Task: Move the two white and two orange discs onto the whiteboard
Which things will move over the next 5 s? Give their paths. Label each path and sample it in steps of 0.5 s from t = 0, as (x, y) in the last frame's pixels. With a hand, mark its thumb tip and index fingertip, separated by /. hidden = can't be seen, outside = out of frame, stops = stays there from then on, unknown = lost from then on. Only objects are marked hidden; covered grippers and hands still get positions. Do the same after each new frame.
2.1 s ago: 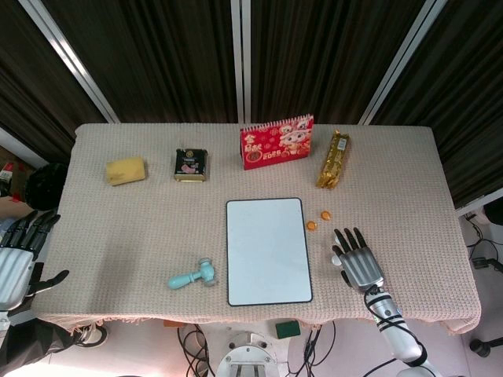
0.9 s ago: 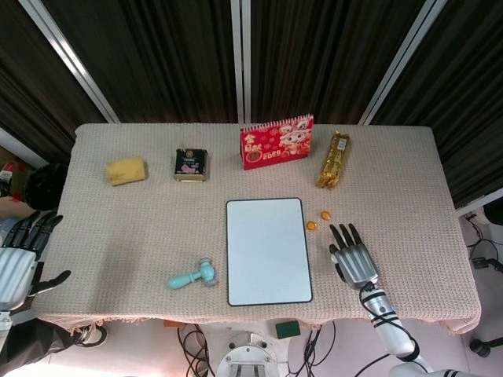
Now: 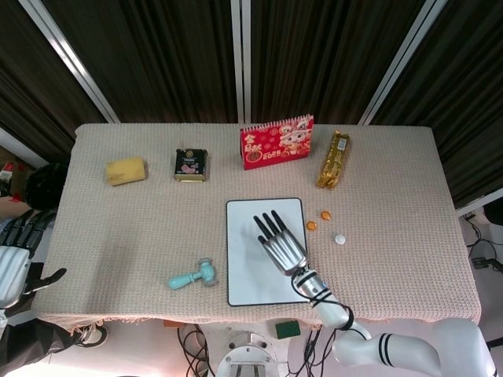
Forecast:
white disc: (340, 240) (340, 240) (340, 240) (340, 240) (336, 239) hidden hidden hidden hidden hidden (277, 243)
right robot hand: (267, 251)/(259, 237) (296, 247)/(277, 214) (340, 247)/(333, 225) (343, 247)/(337, 227) (336, 245)/(333, 226) (309, 250)/(303, 232) (284, 253)/(276, 237) (281, 248)/(273, 233) (278, 247)/(269, 232) (277, 247)/(269, 231) (288, 245)/(278, 225)

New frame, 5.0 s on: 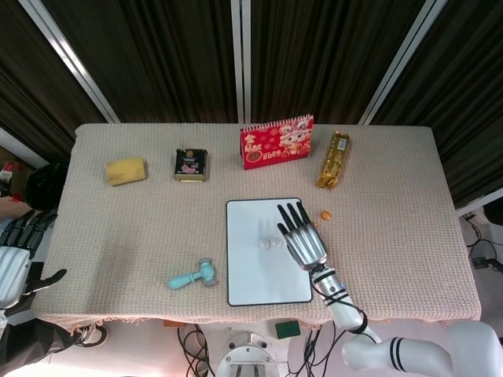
orange disc: (311, 225) (311, 225) (311, 225) (310, 225) (310, 225) (288, 227) (269, 224) (264, 223) stops
right robot hand: (288, 245)/(278, 225) (314, 231)/(309, 211) (312, 231)/(307, 213) (312, 230)/(307, 212) (312, 230)/(307, 211) (288, 232)/(282, 213) (270, 229)/(262, 211) (287, 223)/(280, 201) (318, 217)/(313, 192) (328, 221)/(326, 200) (324, 221)/(321, 201)

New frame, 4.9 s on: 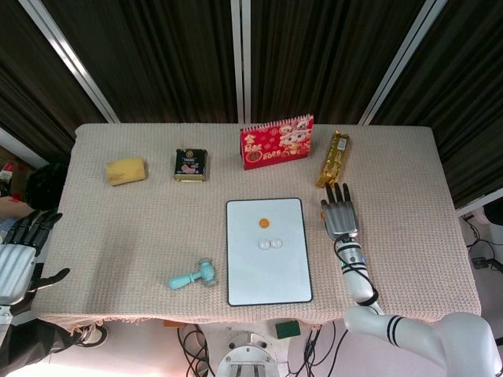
orange disc: (325, 215) (315, 214) (286, 220) (280, 221) (276, 222) stops
right robot hand: (326, 221)/(323, 201) (315, 221)/(313, 200) (288, 226)/(283, 206) (281, 226)/(274, 208) (278, 227)/(271, 209) (278, 228)/(270, 209) (279, 229)/(271, 206) (279, 229)/(273, 209) (277, 228)/(270, 209) (276, 228)/(269, 209) (290, 225)/(280, 197)

